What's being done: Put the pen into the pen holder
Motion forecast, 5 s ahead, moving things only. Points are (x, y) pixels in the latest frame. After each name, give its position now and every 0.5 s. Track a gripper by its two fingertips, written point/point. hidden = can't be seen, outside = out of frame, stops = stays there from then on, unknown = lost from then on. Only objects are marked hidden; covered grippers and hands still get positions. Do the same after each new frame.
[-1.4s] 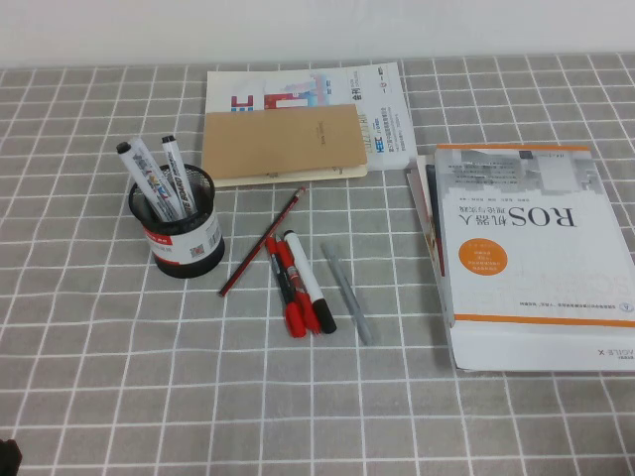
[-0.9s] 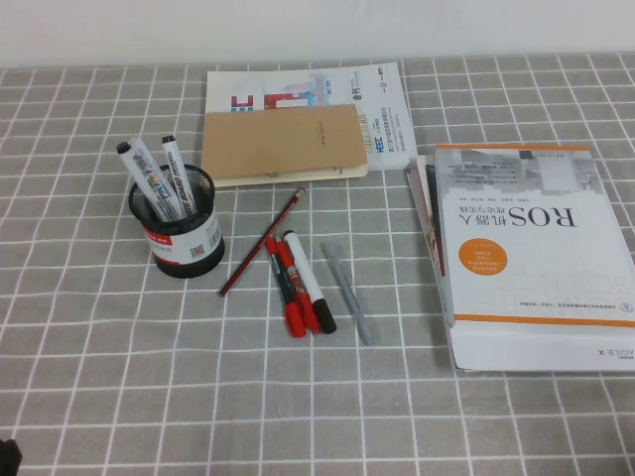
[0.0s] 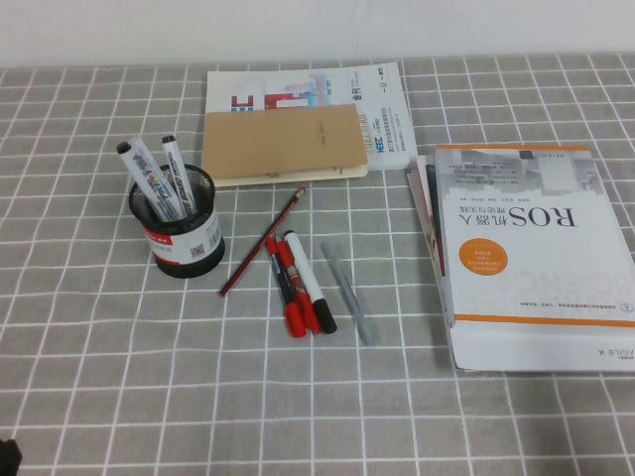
gray pen: (347, 294) (347, 294) (347, 294) (347, 294) (347, 294) (347, 294) (347, 294) (348, 287) (290, 160) (181, 107) (168, 156)
robot's right gripper: outside outside (627, 221)/(627, 221) (457, 209)/(457, 209) (377, 301)/(381, 298) (325, 292)/(349, 277) (342, 305)/(364, 291) (345, 301)/(349, 299) (295, 207)/(300, 206) (168, 106)/(172, 104) (152, 168)/(182, 152)

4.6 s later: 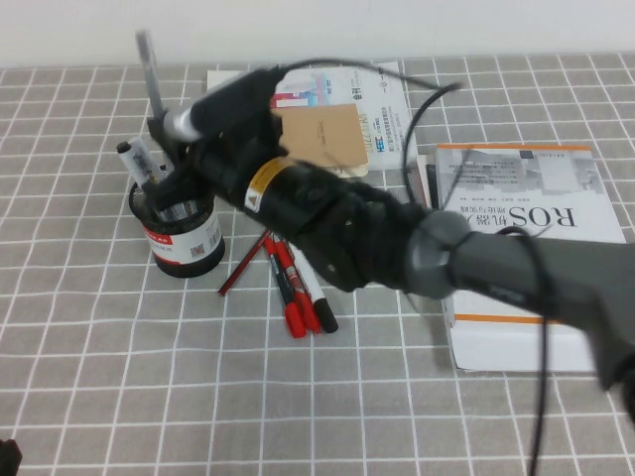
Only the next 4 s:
gray pen: (157, 101) (171, 170) (177, 197) stops
robot's right gripper: (160, 127)/(165, 124) (157, 172)/(182, 159) (262, 192)/(262, 192) (394, 325)/(394, 325) (584, 350)/(584, 350) outside outside outside outside

